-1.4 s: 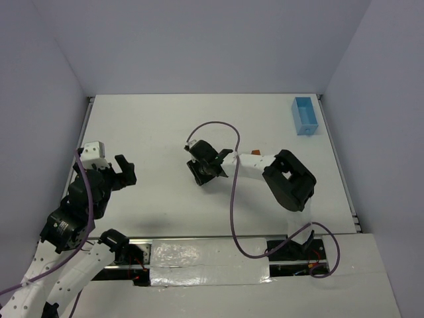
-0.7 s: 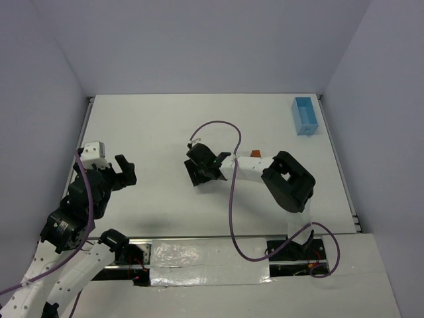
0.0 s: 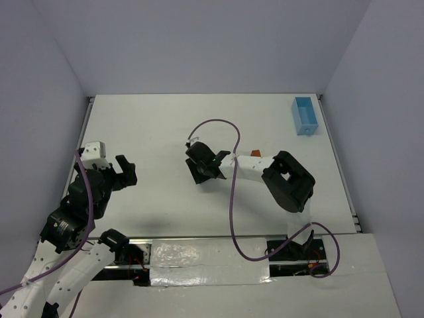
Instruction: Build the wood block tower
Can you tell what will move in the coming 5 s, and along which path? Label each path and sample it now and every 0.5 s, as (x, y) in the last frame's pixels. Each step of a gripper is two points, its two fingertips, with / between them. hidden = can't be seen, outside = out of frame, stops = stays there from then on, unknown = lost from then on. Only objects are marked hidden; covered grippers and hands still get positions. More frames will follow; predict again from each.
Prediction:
robot's right gripper: (197, 179)/(205, 174) (197, 178)/(203, 175) (215, 155)/(222, 153) (258, 148)/(265, 148) (257, 150)/(264, 149) (256, 152)/(263, 151) (255, 153)/(262, 152) (254, 154)/(263, 153) (253, 154)/(264, 153) (253, 154)/(263, 154) (249, 155)/(267, 153)

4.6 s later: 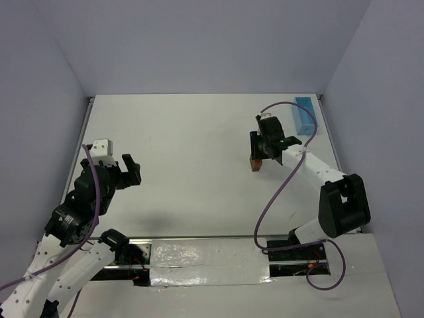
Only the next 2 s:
robot's left gripper: (113, 167)/(138, 164) (113, 167)/(138, 164) (111, 166)/(137, 163) (102, 169)/(128, 163) (99, 170)/(125, 163)
robot's right gripper: (253, 154)/(263, 154) (248, 155)/(269, 153) (267, 142)/(291, 143) (284, 160)/(309, 163) (284, 162)/(309, 164)

